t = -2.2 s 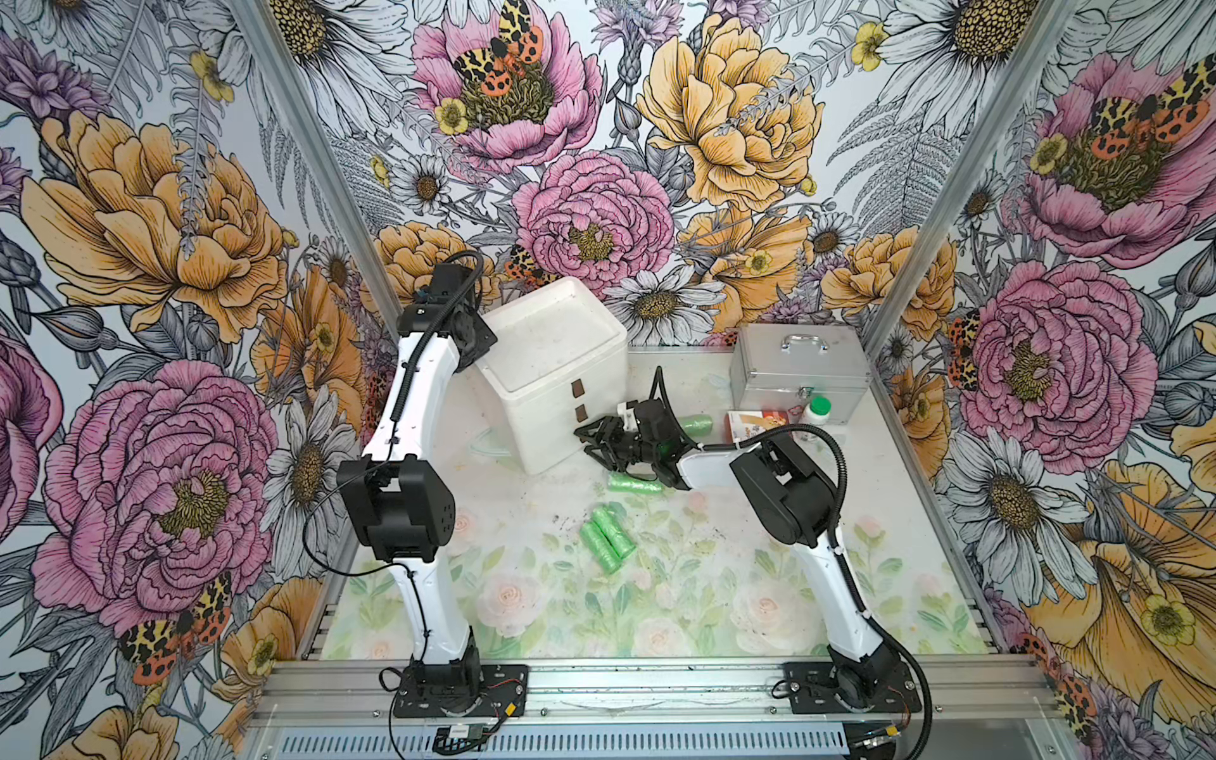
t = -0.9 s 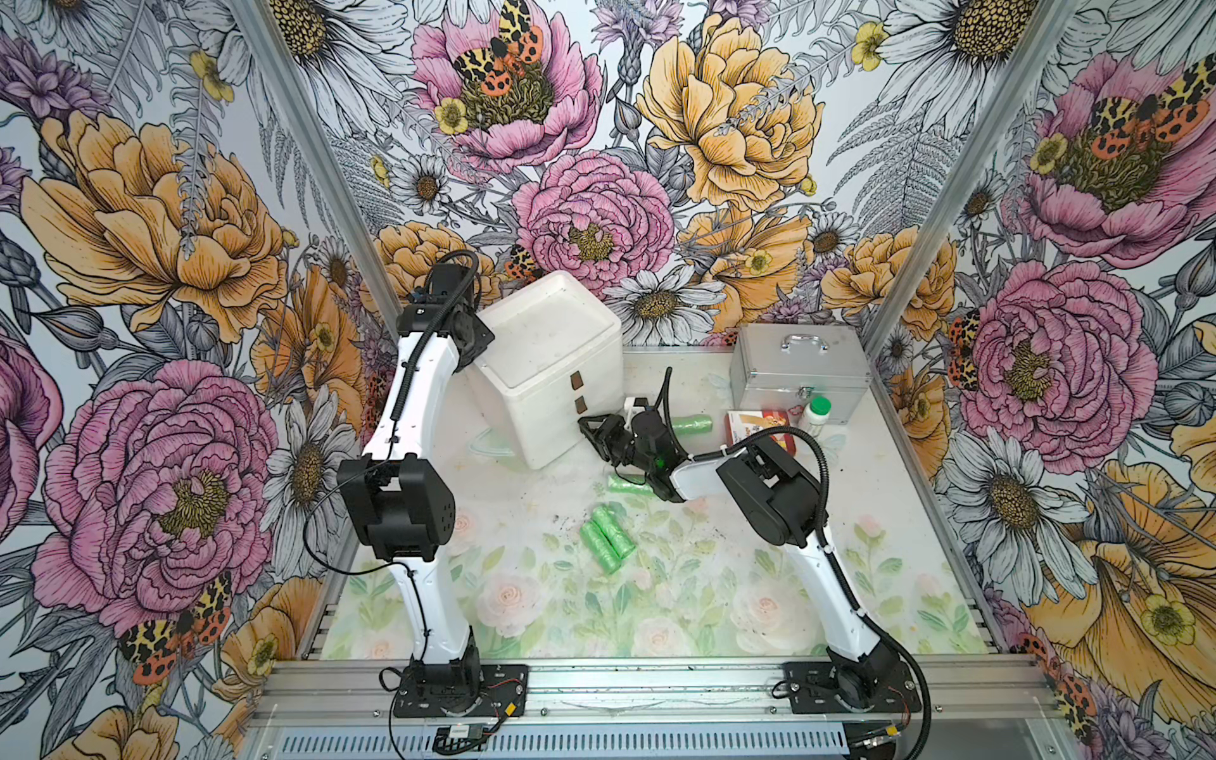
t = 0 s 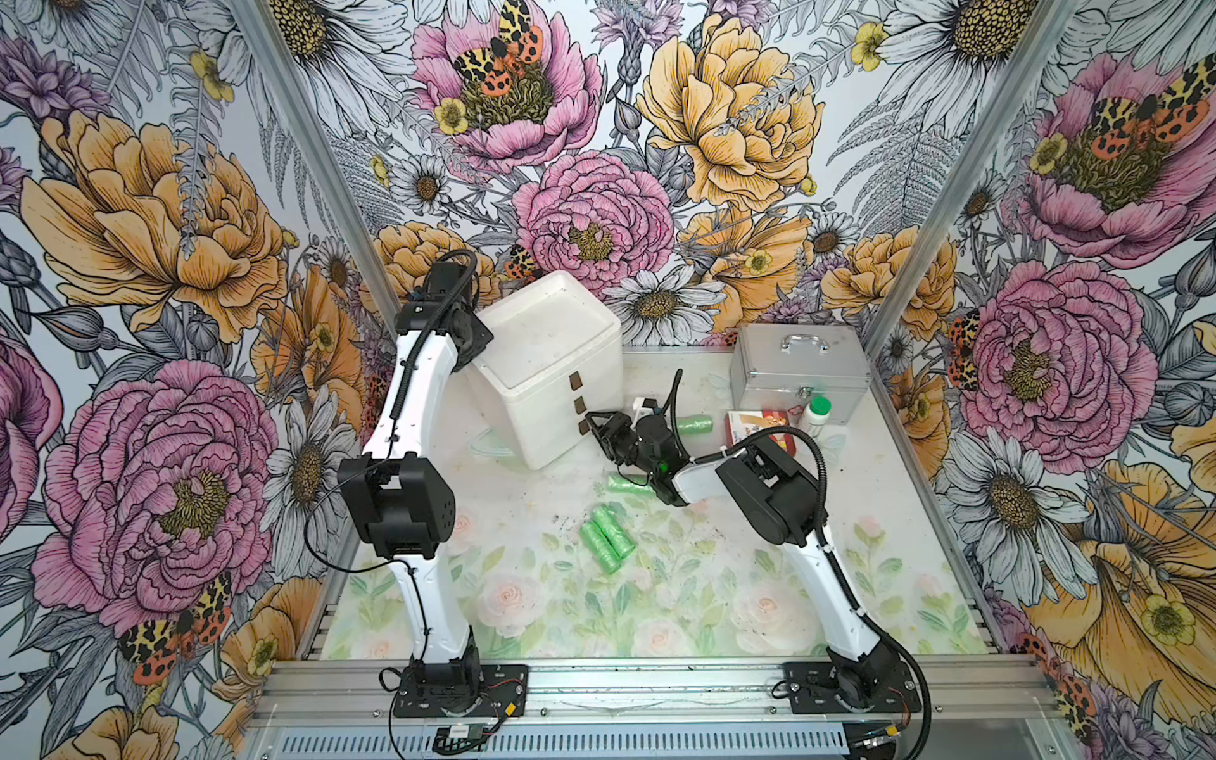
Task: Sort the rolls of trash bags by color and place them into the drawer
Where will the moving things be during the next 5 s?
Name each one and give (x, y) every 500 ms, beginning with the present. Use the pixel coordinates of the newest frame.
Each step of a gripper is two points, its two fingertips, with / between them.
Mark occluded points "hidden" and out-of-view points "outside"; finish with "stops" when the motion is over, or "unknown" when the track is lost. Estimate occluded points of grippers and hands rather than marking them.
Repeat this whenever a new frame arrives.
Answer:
white drawer with brown handle: (574, 429) (575, 433) (576, 435) (576, 434) (576, 432) (576, 431) (576, 433) (583, 438) (589, 443) stops
green trash bag roll: (635, 484) (638, 490) (640, 494) (639, 494) (635, 494) (635, 494) (635, 494) (638, 497) (644, 503) (648, 508) (650, 511)
robot's right gripper: (590, 414)/(595, 427) (585, 421)/(589, 435) (591, 441)/(596, 455) (585, 431)/(590, 445) (586, 427)/(588, 437) (586, 429)/(586, 429) (594, 432)/(594, 432) (607, 440)/(607, 441) (622, 458)/(622, 458) (631, 467)/(631, 468) (632, 479)/(632, 479)

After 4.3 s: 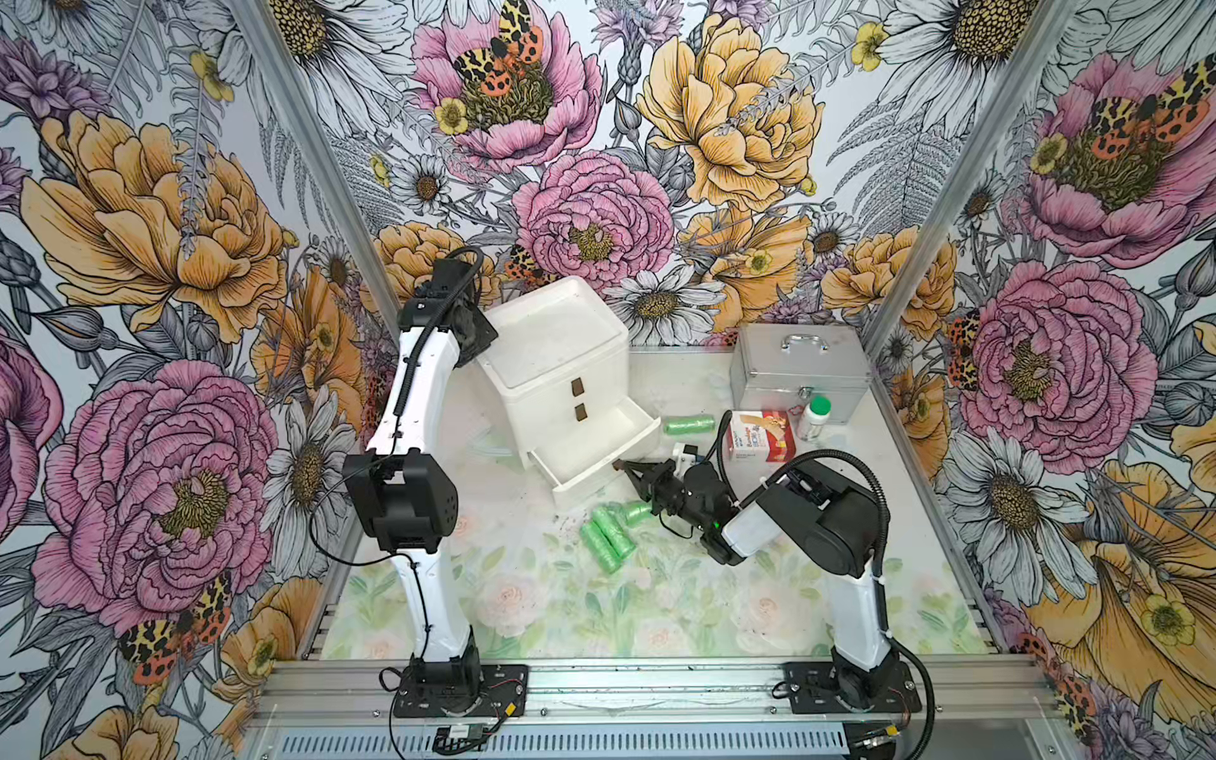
robot's right gripper: (627, 463)/(627, 463) (634, 477)/(634, 477) (627, 480)/(627, 480) (613, 483)/(613, 484) (618, 488)/(618, 488) (619, 482)/(620, 494) (613, 452)/(621, 468) (683, 438)/(710, 466) (685, 397)/(704, 433) (685, 384)/(694, 421) (682, 403)/(689, 434)

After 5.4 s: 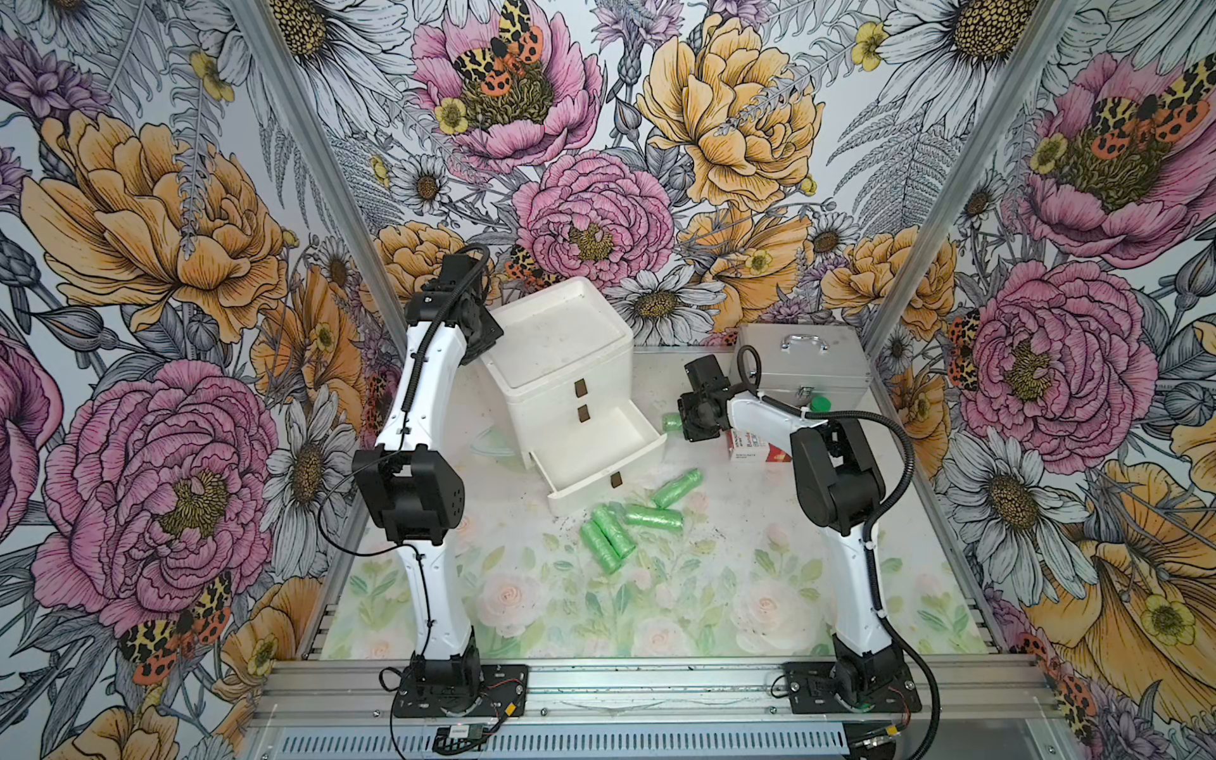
green trash bag roll: (686, 422) (688, 424) (649, 431) (610, 439) (586, 442) (570, 450) (566, 461) stops
robot's right gripper: (683, 413)/(686, 431) (685, 420)/(686, 426) (685, 400)/(688, 407) (607, 430)/(611, 435) (578, 442)/(582, 448) (557, 430)/(573, 454) (554, 434)/(577, 464) (564, 437)/(592, 444) (569, 557)/(594, 538) (586, 571)/(609, 550) (580, 559)/(604, 539)

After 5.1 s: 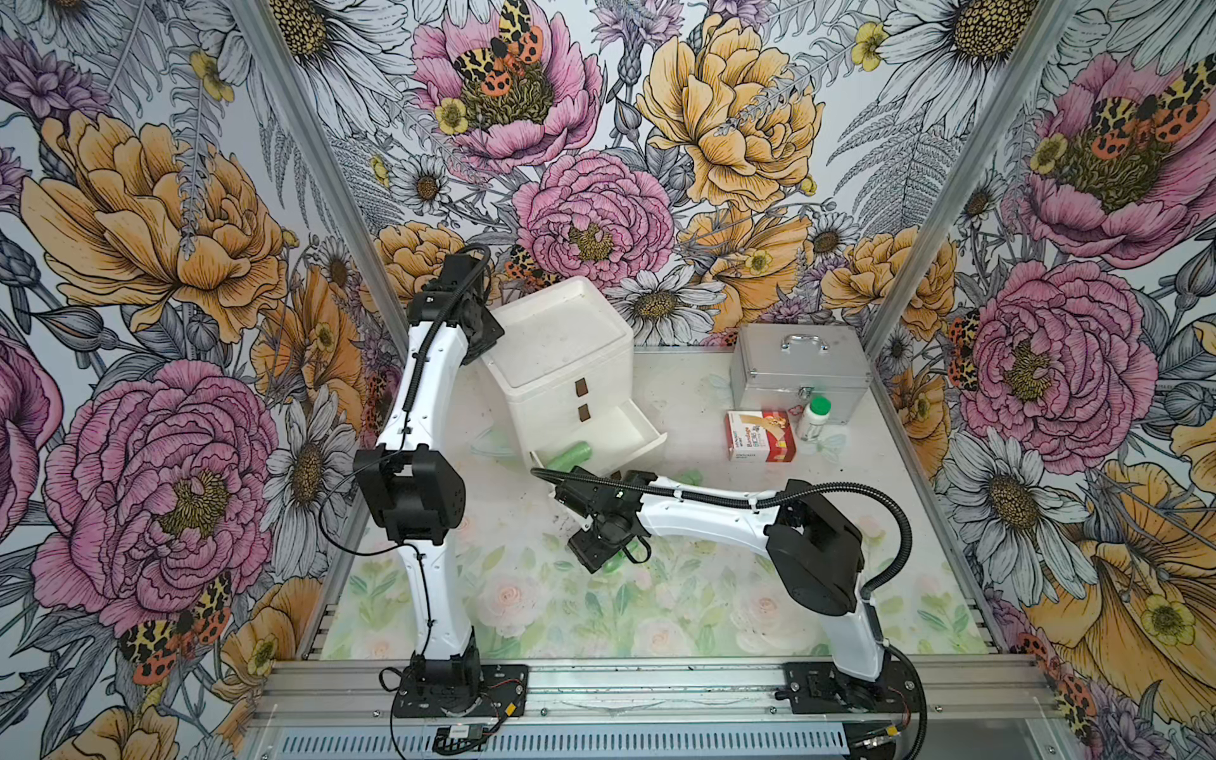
green trash bag roll: (600, 547) (604, 525) (610, 494) (602, 476) (593, 457) (585, 439) (572, 440) stops
robot's right gripper: (583, 559)/(606, 539) (591, 551)/(609, 538) (596, 503)/(609, 497) (618, 418)/(629, 424) (597, 423)/(606, 432) (574, 429)/(583, 440) (560, 427)/(576, 448) (599, 441)/(623, 447) (607, 519)/(629, 506) (602, 526)/(622, 514) (609, 530)/(619, 524)

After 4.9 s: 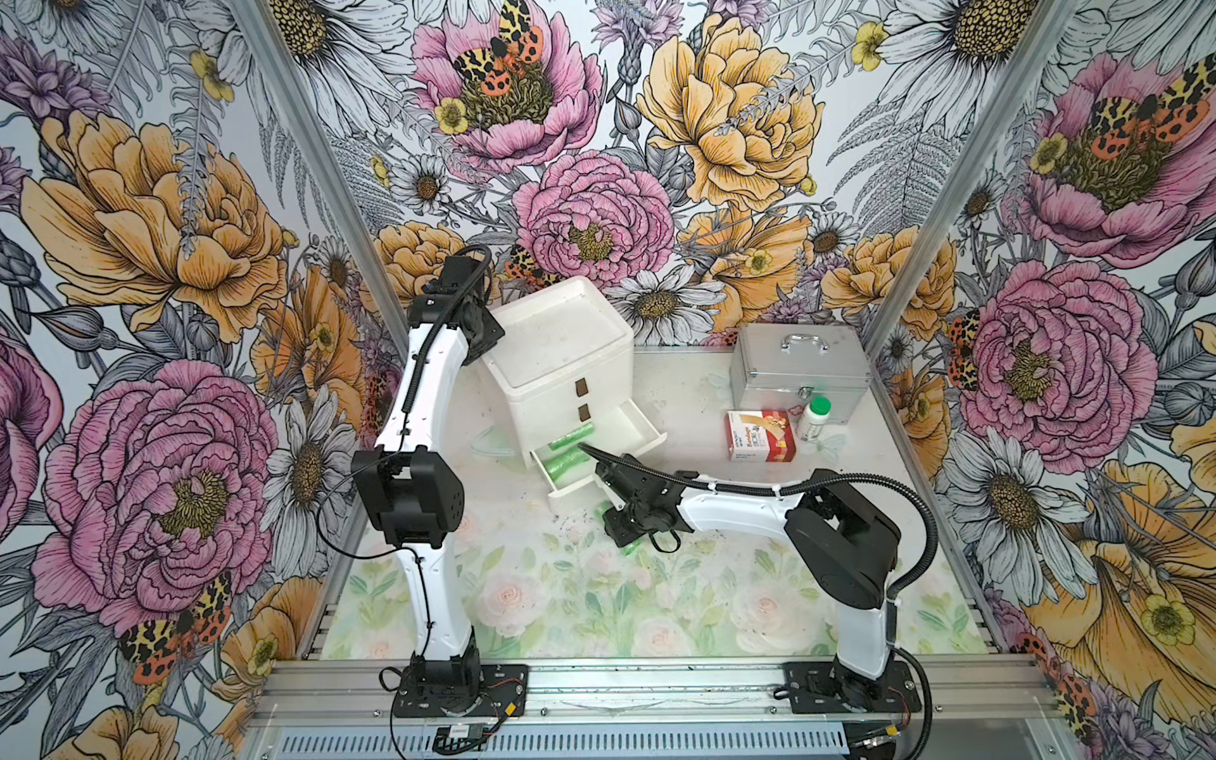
green trash bag roll: (619, 524) (625, 517) (625, 420) (603, 442) (589, 463) (581, 469) stops
robot's right gripper: (607, 531)/(621, 523) (610, 517)/(618, 513) (615, 418)/(626, 421) (597, 433)/(606, 443) (584, 451)/(592, 463) (575, 443)/(586, 466) (575, 432)/(590, 454) (666, 459)/(684, 483) (684, 478)/(701, 501) (675, 475)/(689, 495) (676, 482)/(681, 489)

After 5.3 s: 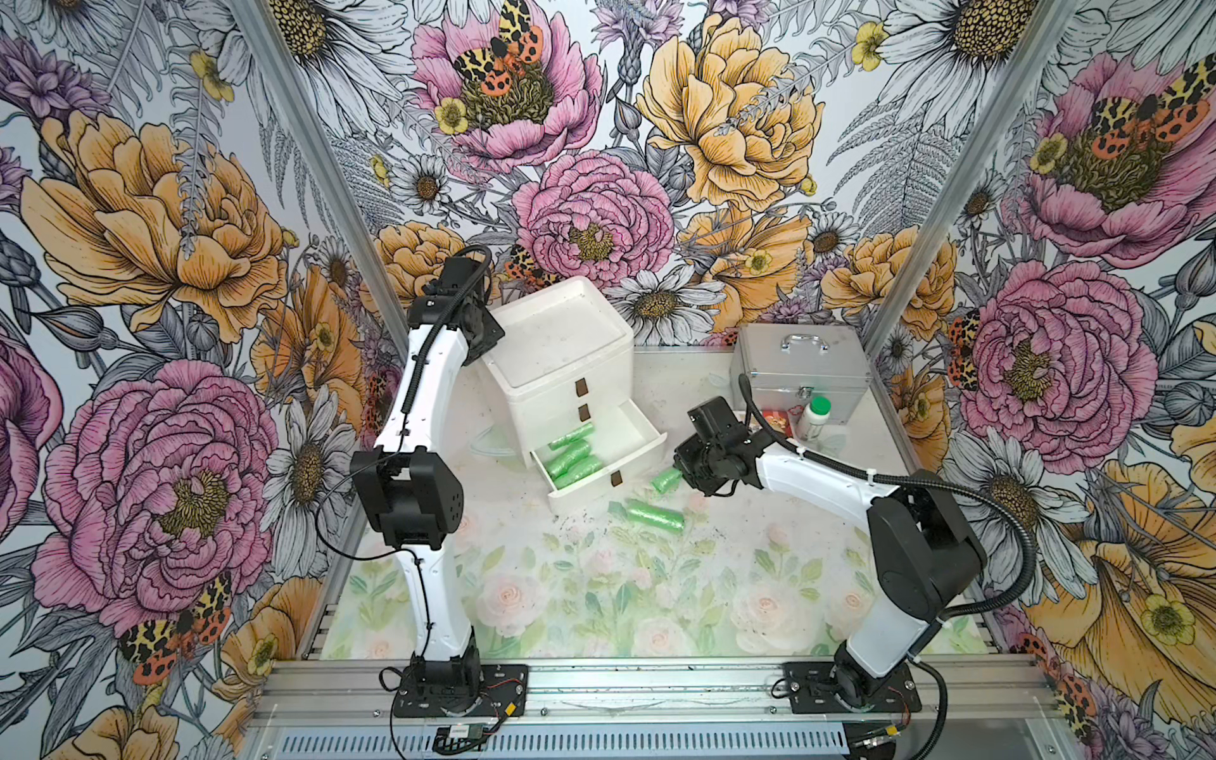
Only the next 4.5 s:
green trash bag roll: (675, 475) (650, 412) (616, 422) (602, 431) stops
green trash bag roll: (654, 517) (654, 517) (654, 517) (654, 517) (654, 517) (654, 517) (654, 517) (654, 517) (652, 518) (633, 469)
robot's right gripper: (677, 465)/(681, 471) (652, 401)/(656, 408) (618, 410)/(622, 416) (609, 418)/(613, 425) (605, 407)/(621, 431) (628, 459)/(651, 461) (651, 520)/(672, 505) (646, 519)/(665, 501) (646, 531)/(654, 523) (630, 477)/(636, 473)

